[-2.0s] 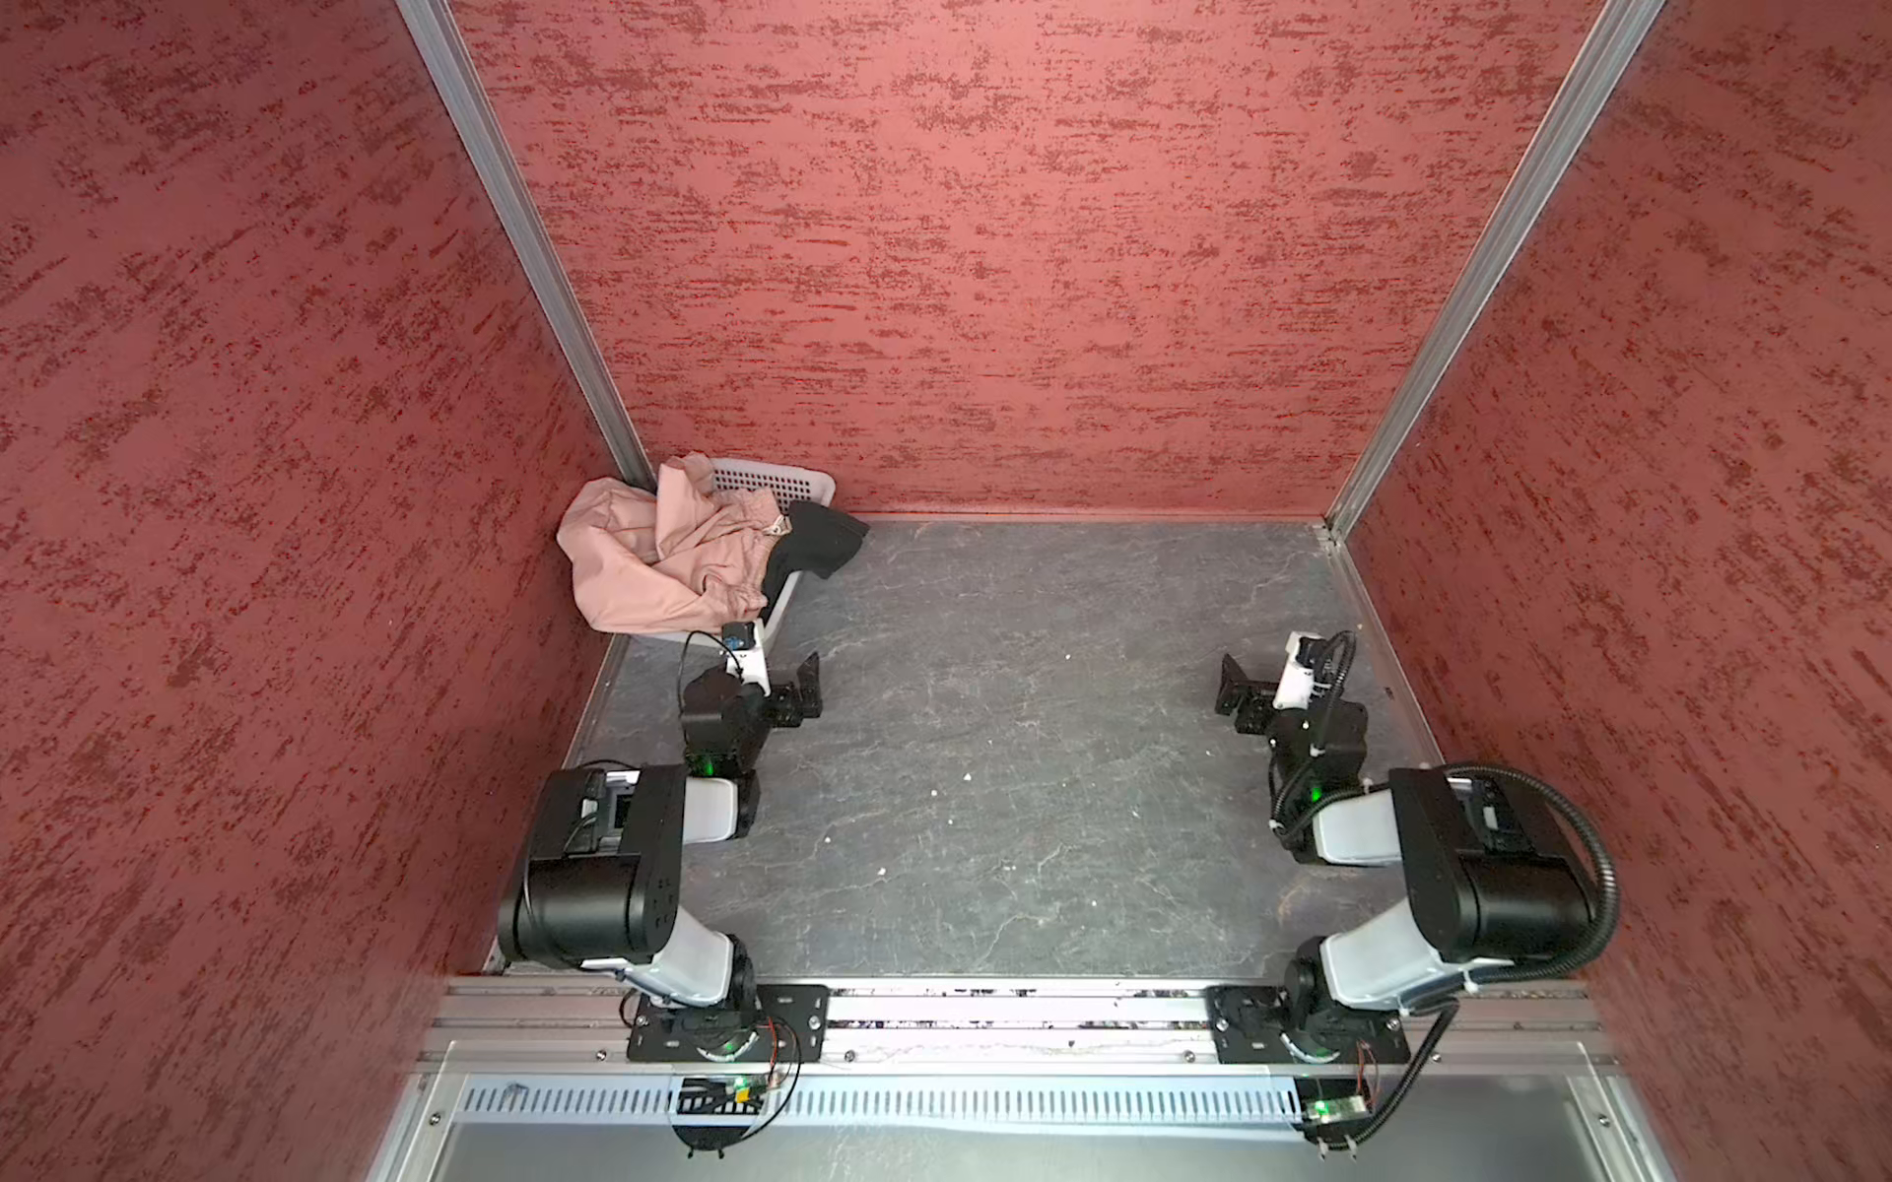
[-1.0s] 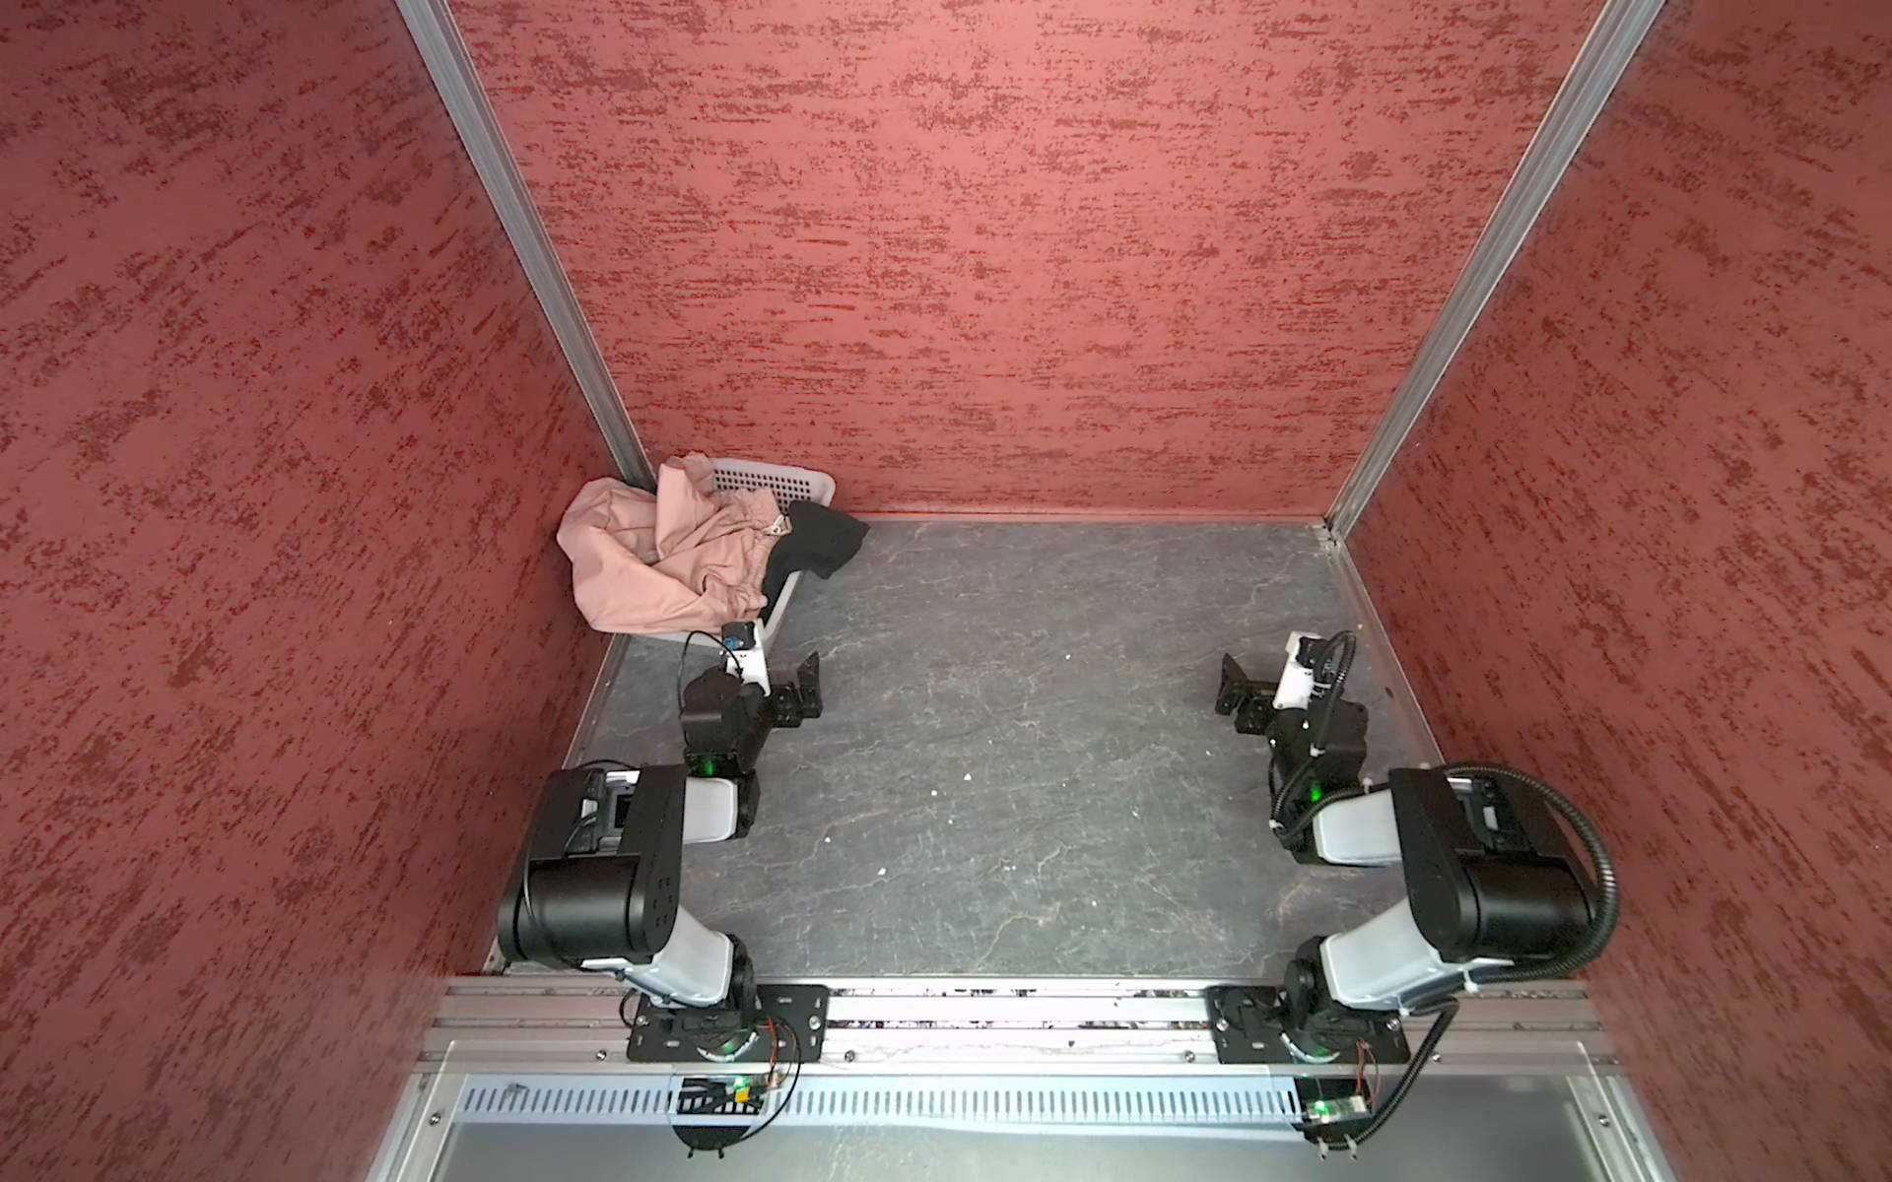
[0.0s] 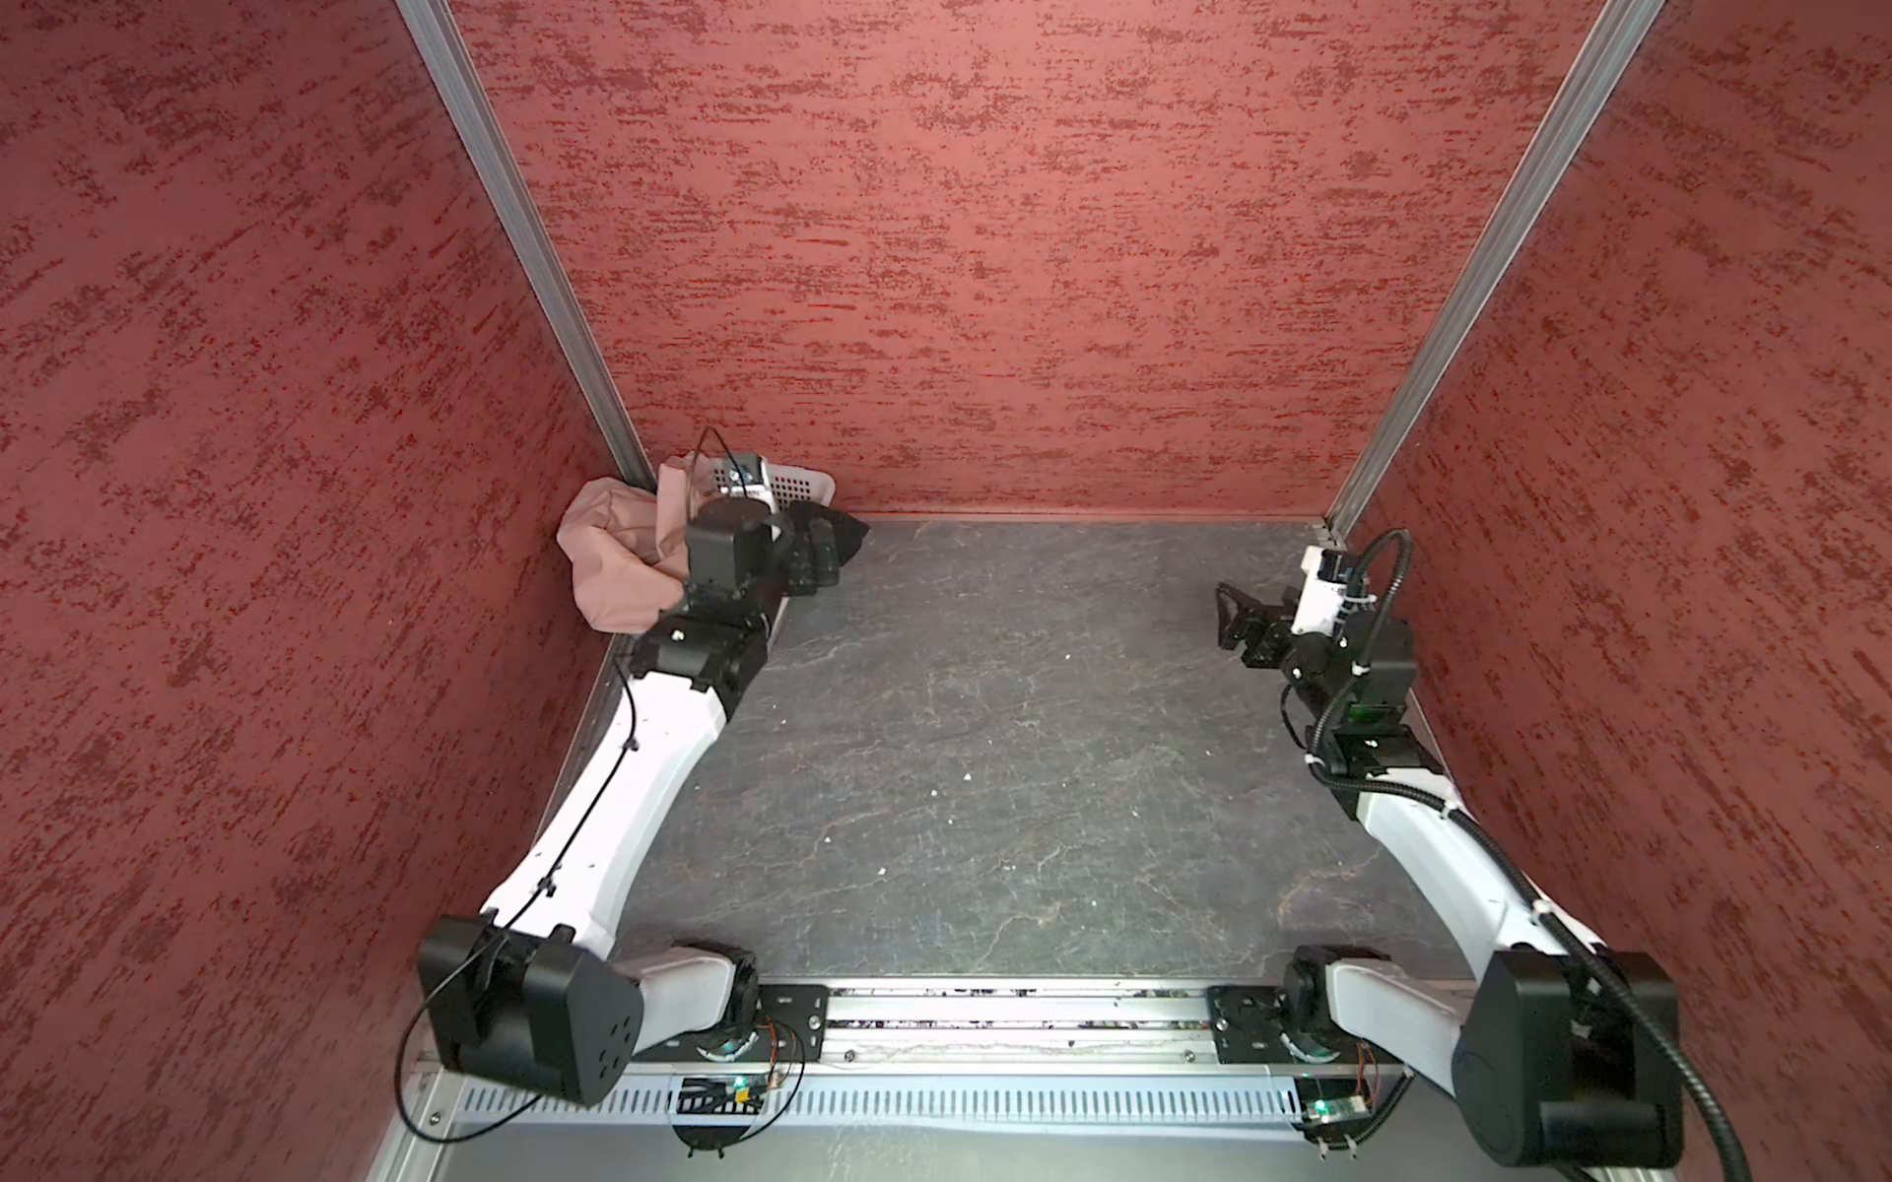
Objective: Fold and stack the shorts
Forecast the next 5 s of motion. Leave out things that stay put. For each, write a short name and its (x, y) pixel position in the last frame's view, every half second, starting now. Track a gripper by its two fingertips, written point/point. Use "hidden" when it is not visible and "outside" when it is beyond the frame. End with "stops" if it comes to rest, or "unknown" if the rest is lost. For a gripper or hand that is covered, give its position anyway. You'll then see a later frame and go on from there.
pink shorts: (671, 553) (671, 553) (672, 552) (701, 540) (857, 545) (1040, 716) (961, 706) stops
robot's left gripper: (731, 530)/(816, 524) (618, 587)/(697, 565) (636, 604)/(673, 590) (691, 534)/(693, 534) (960, 431)/(962, 432) (956, 561)/(958, 561) (855, 580)/(922, 581) (788, 577)/(864, 576) (887, 633)/(955, 667) (919, 680)/(968, 734) (924, 684)/(955, 728)
robot's right gripper: (1217, 587)/(1280, 592) (1098, 653)/(1150, 631) (1066, 676)/(1115, 648) (1064, 665)/(1114, 640) (1069, 621)/(1126, 600) (1134, 600)/(1201, 592) (1124, 663)/(1185, 661) (1070, 747)/(1119, 724) (1079, 732)/(1105, 717) (1089, 730)/(1091, 729) (1091, 728)/(1093, 727)

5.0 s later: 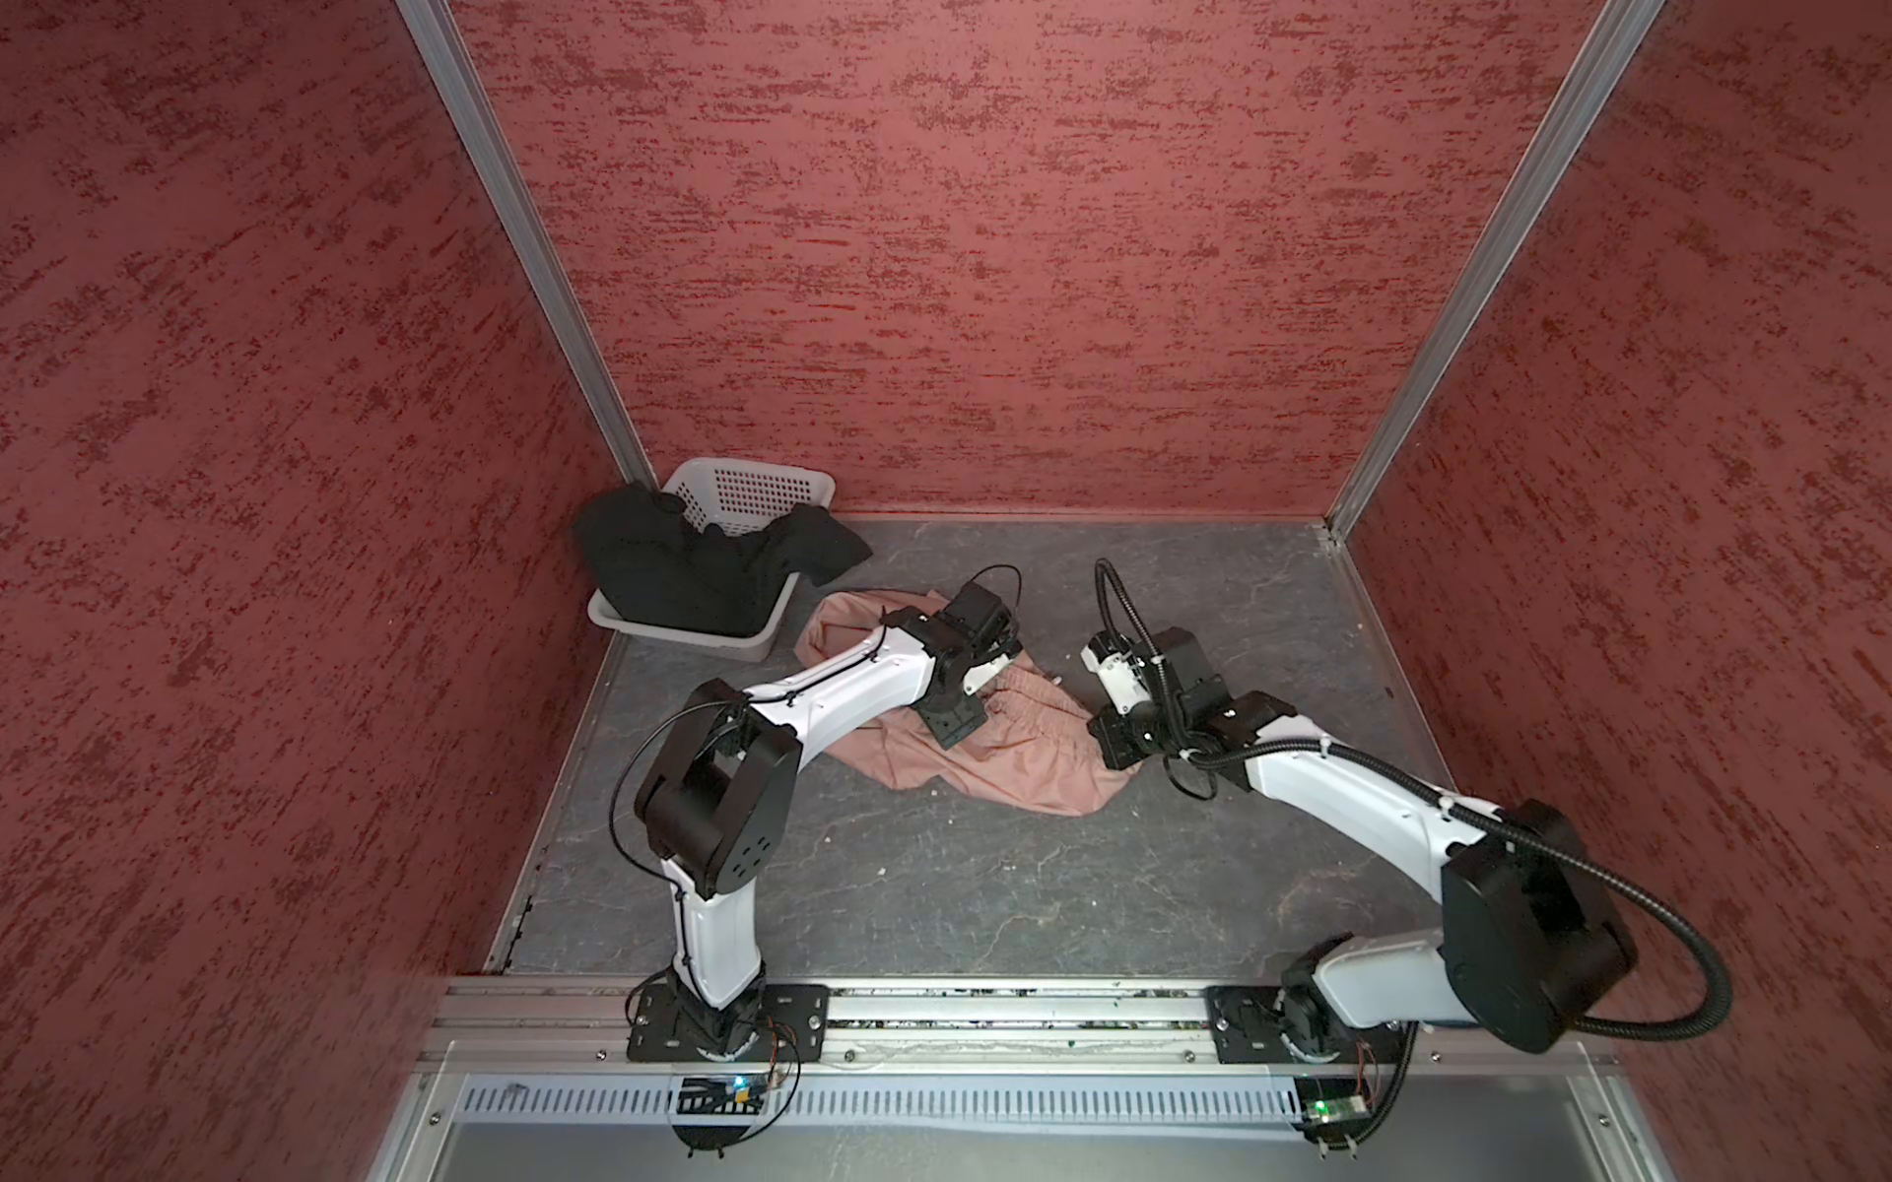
pink shorts: (955, 706) (955, 703) (955, 703) (957, 701) (961, 700) (964, 700) (964, 700) (964, 697) (976, 693) (1016, 664) (1027, 617)
robot's left gripper: (924, 684)/(955, 728) (925, 691)/(958, 733) (917, 694)/(950, 734) (935, 722)/(936, 722) (915, 667)/(949, 709) (925, 699)/(956, 754) (932, 704)/(951, 737) (930, 707)/(936, 715) (944, 711)/(944, 712) (941, 583)/(942, 585) (926, 556)/(929, 559)
robot's right gripper: (1091, 728)/(1093, 727) (1096, 709)/(1098, 708) (1095, 711)/(1096, 710) (1096, 708)/(1098, 707) (1110, 692)/(1112, 692) (1107, 693)/(1109, 692) (1105, 690)/(1107, 690) (1105, 691)/(1107, 690) (1110, 686)/(1112, 685) (1171, 613)/(1174, 612) (1245, 549)/(1248, 549)

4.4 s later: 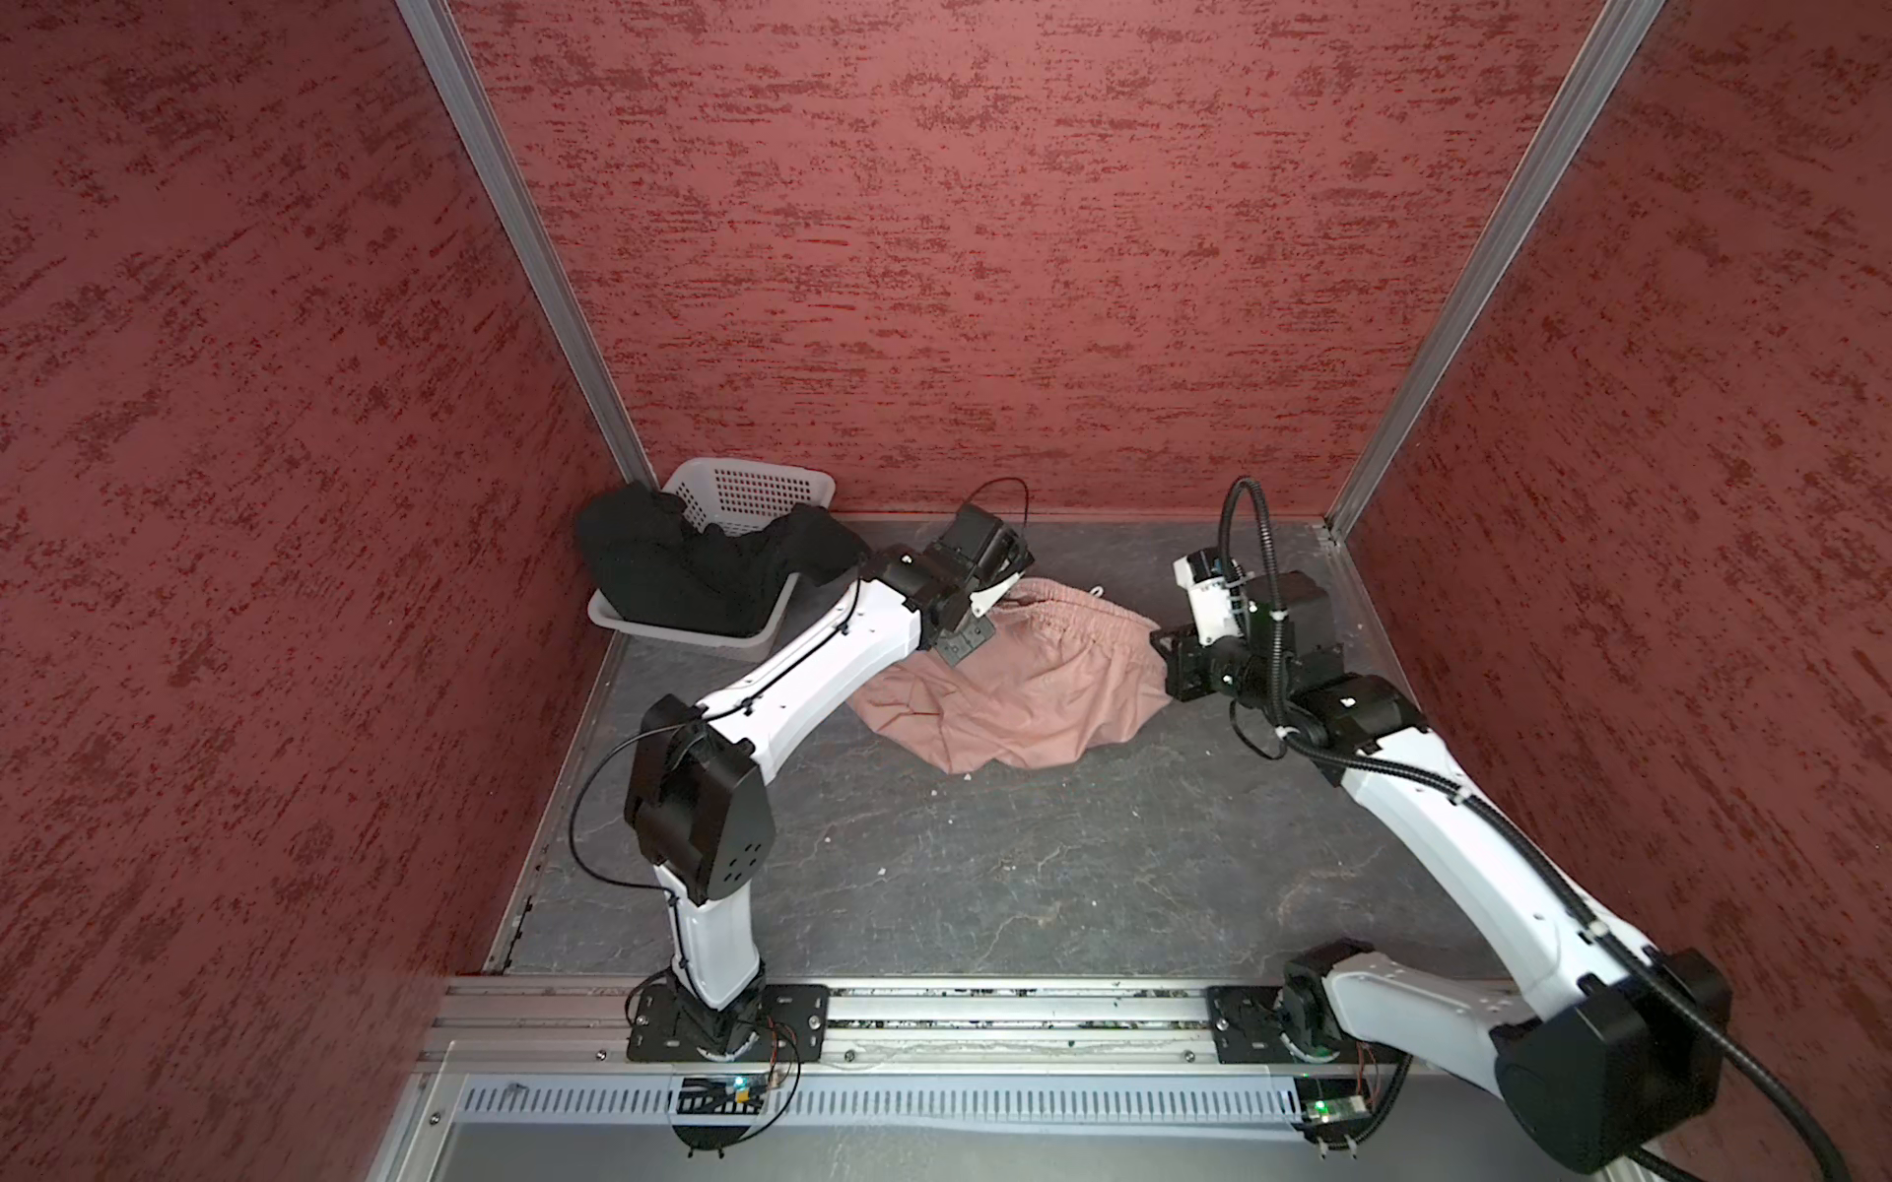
pink shorts: (1014, 674) (1025, 626) (1035, 579) (1046, 553) (1055, 614) (1028, 693) (1006, 715) (1005, 715) (1003, 723) stops
robot's left gripper: (948, 616)/(949, 618) (931, 550)/(933, 553) (921, 499)/(923, 501) (924, 353)/(927, 355) (912, 553)/(915, 555) (810, 710)/(882, 739) (782, 731)/(865, 730) (811, 751)/(881, 728) (800, 733)/(868, 709) stops
robot's right gripper: (1154, 638)/(1156, 637) (1233, 552)/(1236, 552) (1215, 487)/(1218, 486) (1222, 364)/(1224, 364) (1226, 566)/(1229, 566) (1267, 663)/(1308, 662) (1180, 657)/(1221, 666) (1114, 680)/(1141, 684) (1116, 722)/(1134, 727) (1169, 722)/(1200, 738) (1081, 597)/(1121, 596)

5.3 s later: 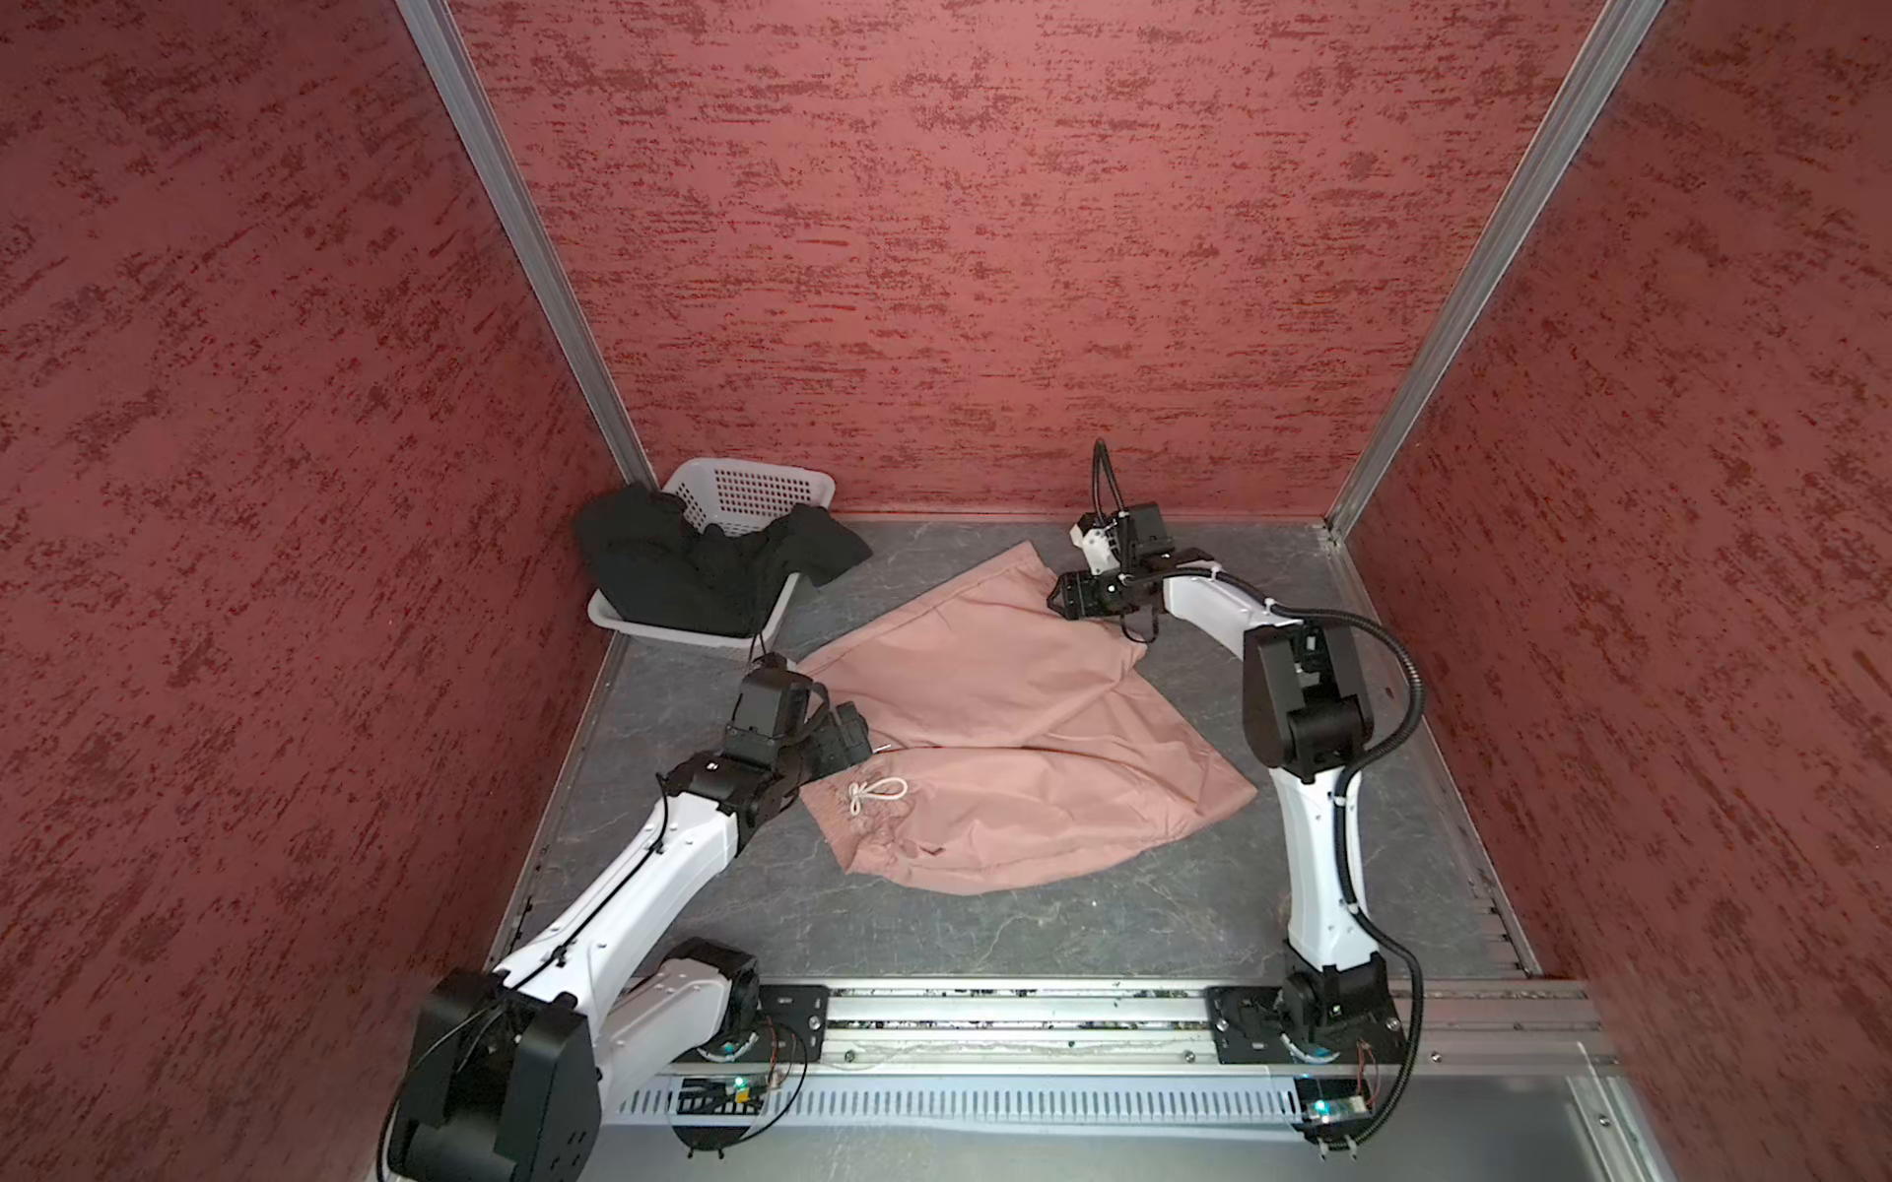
pink shorts: (1011, 730) (1018, 727) (1038, 719) (1094, 701) (1094, 705) (1095, 715) (1100, 728) (1100, 730) (1097, 728) (1097, 727) (1078, 716)
robot's left gripper: (796, 751)/(863, 725) (791, 756)/(857, 728) (795, 755)/(862, 730) (878, 711)/(939, 704) (903, 740)/(948, 736) (919, 786)/(920, 786) (852, 797)/(912, 785) (895, 679)/(955, 668) (930, 652)/(989, 646) (937, 688)/(993, 680) (903, 639)/(957, 628)
robot's right gripper: (1054, 600)/(1089, 596) (1043, 597)/(1060, 594) (1112, 598)/(1113, 599) (1180, 589)/(1181, 589) (1182, 582)/(1183, 582) (1184, 578)/(1185, 579) (1183, 557)/(1204, 567) (1171, 567)/(1209, 580) (1152, 638)/(1192, 652) (1157, 647)/(1196, 664) (1159, 607)/(1193, 627)

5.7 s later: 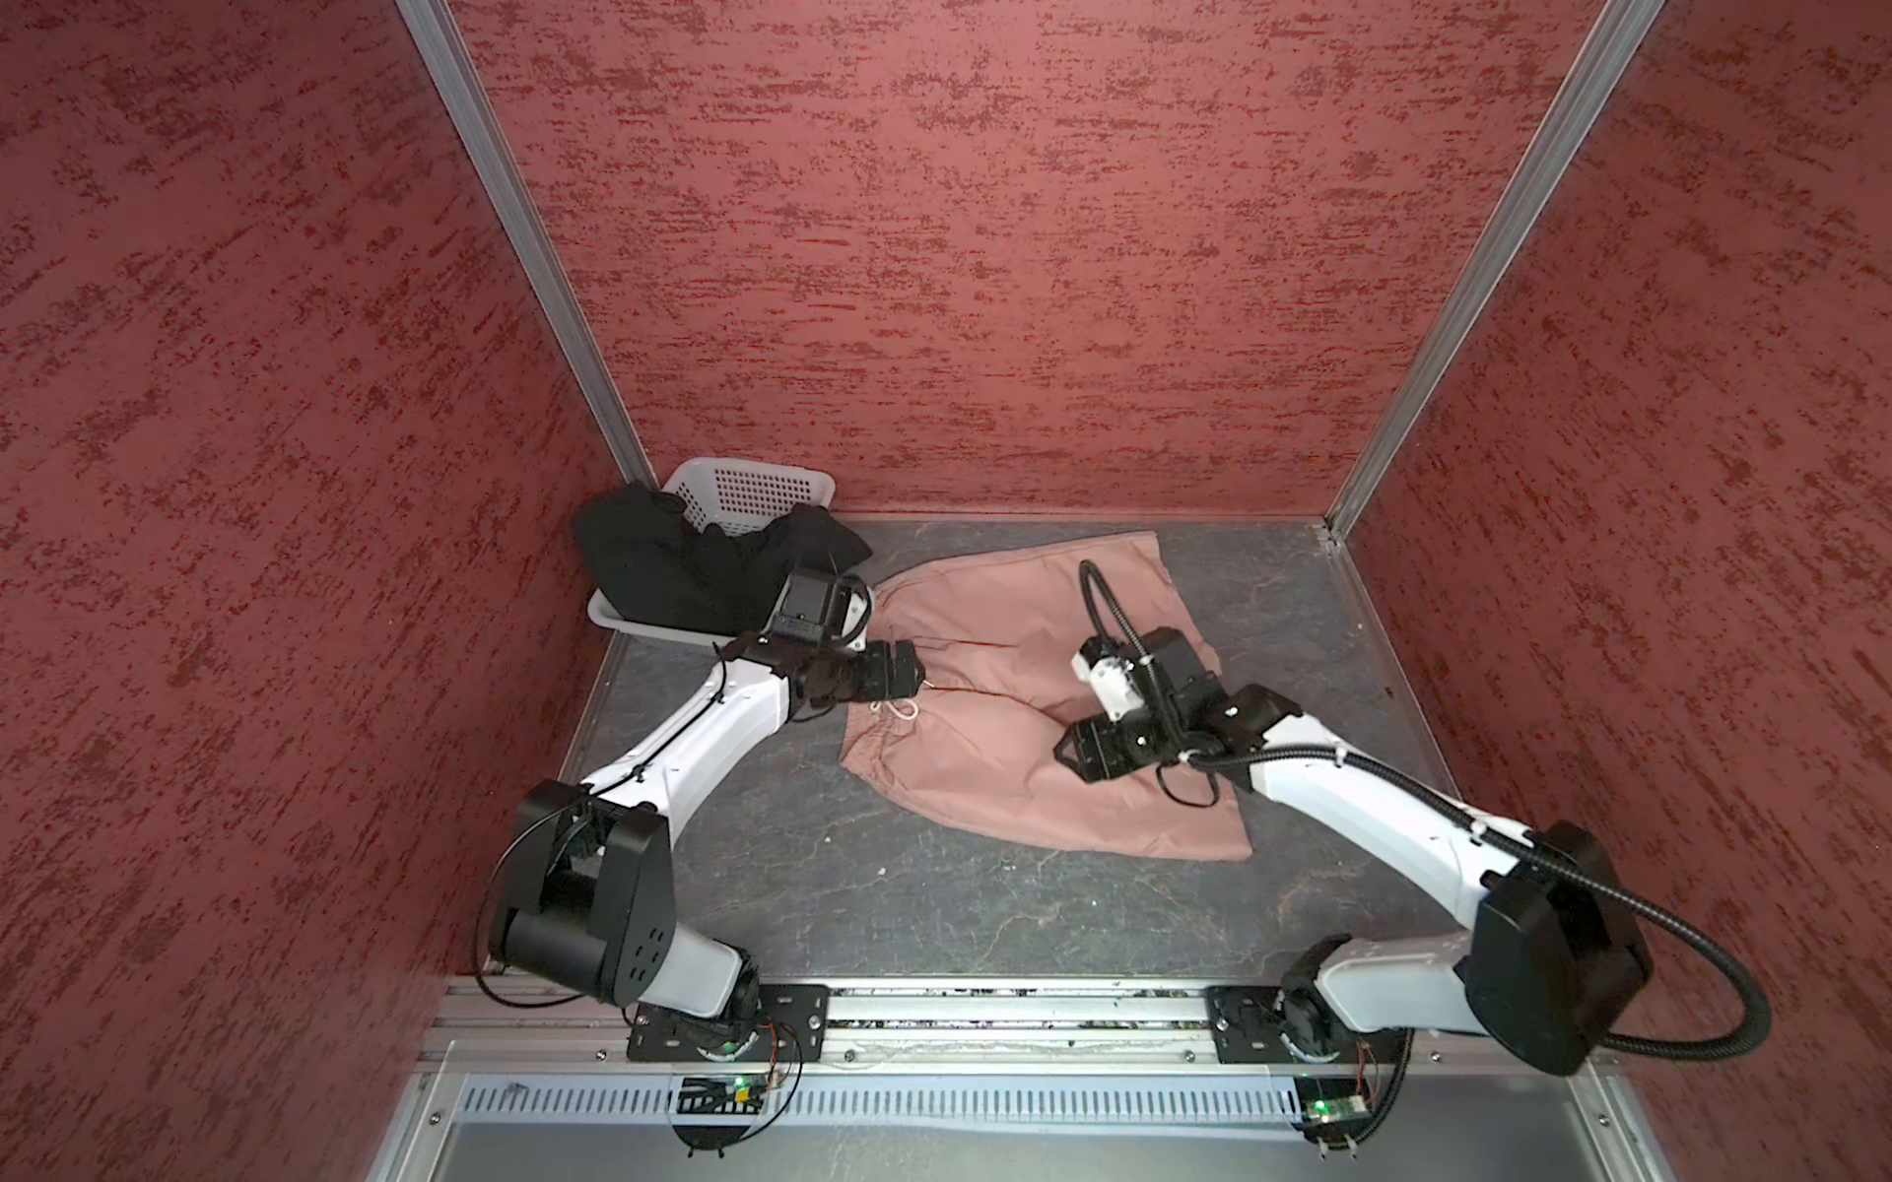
robot's left gripper: (859, 683)/(922, 674) (856, 748)/(900, 740) (856, 732)/(899, 726) (865, 763)/(894, 756) (885, 782)/(886, 782) (872, 774)/(888, 769) (832, 799)/(891, 767) (836, 797)/(888, 765) (857, 797)/(858, 796) (827, 805)/(876, 771) (836, 755)/(882, 732)
robot's right gripper: (1060, 753)/(1102, 737) (1042, 874)/(1079, 847) (1063, 850)/(1064, 849) (1061, 847)/(1062, 846) (1055, 856)/(1070, 850) (1120, 827)/(1151, 832) (1184, 819)/(1229, 852) (1202, 852)/(1239, 886) (1237, 861)/(1238, 862) (1234, 816)/(1281, 860) (1215, 817)/(1272, 860)

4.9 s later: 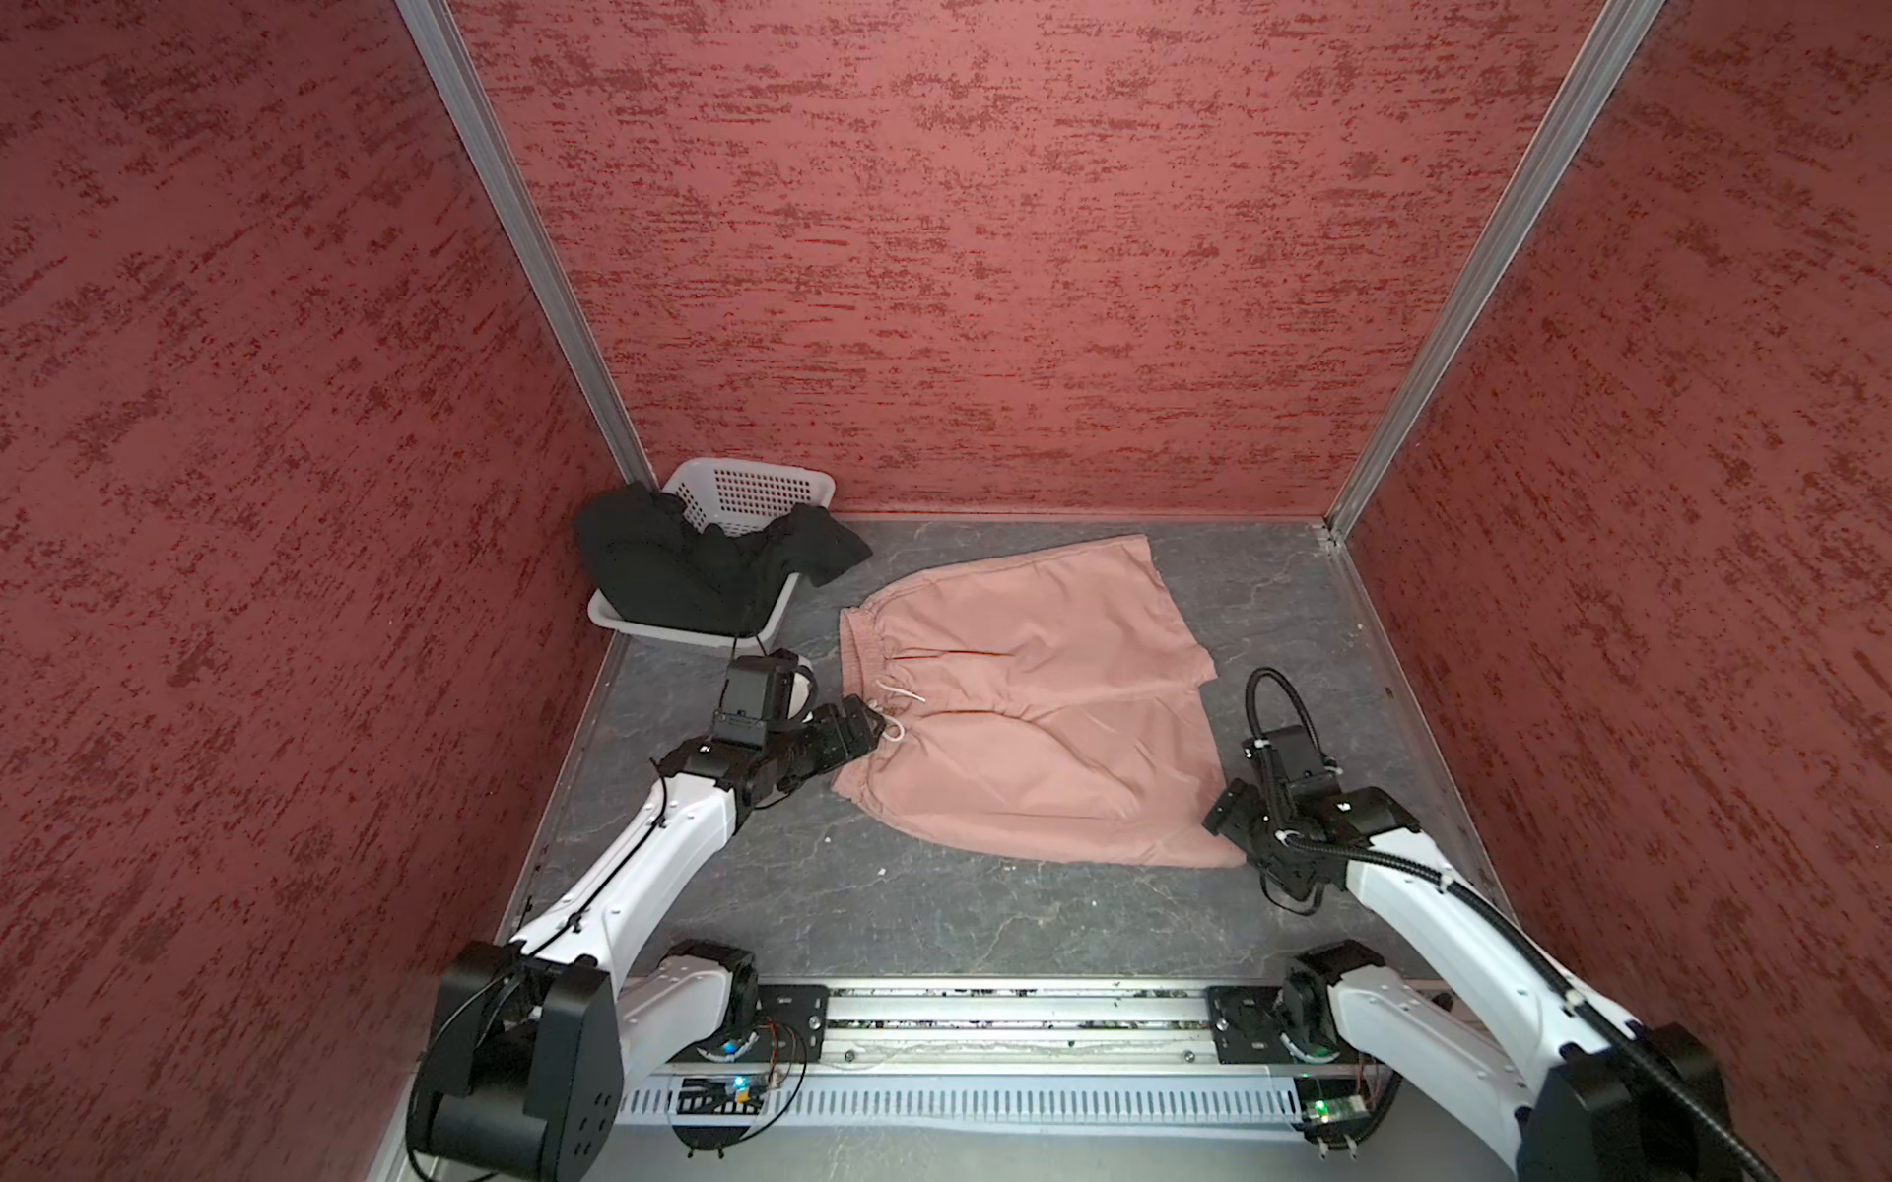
robot's left gripper: (827, 752)/(882, 723) (847, 779)/(893, 758) (840, 772)/(882, 757) (831, 784)/(874, 769) (841, 783)/(874, 771) (875, 784)/(876, 784) (840, 775)/(847, 770) (817, 790)/(872, 755) stops
robot's right gripper: (1217, 820)/(1273, 864) (1208, 811)/(1252, 844) (1234, 826)/(1235, 827) (1235, 824)/(1236, 825) (1235, 824)/(1235, 825) (1235, 815)/(1235, 816) (1251, 804)/(1258, 810) (1222, 721)/(1261, 749) (1119, 570)/(1148, 585) (1109, 568)/(1130, 588) (1168, 574)/(1187, 599)

